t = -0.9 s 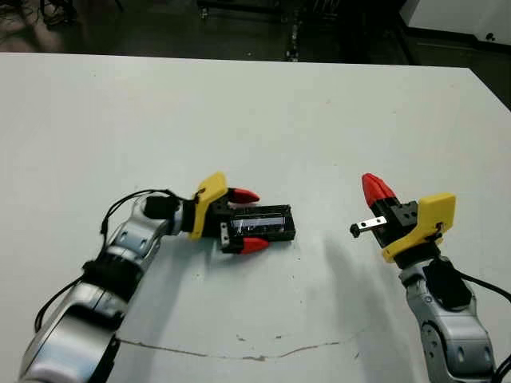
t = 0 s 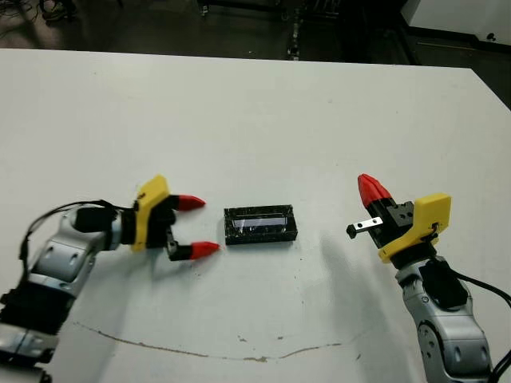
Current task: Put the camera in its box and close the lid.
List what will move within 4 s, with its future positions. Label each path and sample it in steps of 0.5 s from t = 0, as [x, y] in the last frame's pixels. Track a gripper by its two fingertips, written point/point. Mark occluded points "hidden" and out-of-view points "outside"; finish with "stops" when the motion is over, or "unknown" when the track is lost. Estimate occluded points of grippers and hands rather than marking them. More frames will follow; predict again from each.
left gripper: [205, 203]/[220, 247] [151, 153]/[187, 176] [192, 141]/[214, 152] [234, 167]/[244, 173] [263, 184]/[267, 187] [274, 189]/[277, 193] [284, 195]/[288, 199] [267, 177]/[271, 181] [207, 126]/[212, 130]
right gripper: [359, 176]/[364, 174] [357, 176]/[363, 174] [355, 177]/[360, 175] [359, 177]/[365, 175] [362, 177]/[368, 174] [364, 176]/[369, 173] [366, 175]/[370, 172] [369, 172]/[374, 170] [375, 167]/[380, 165]

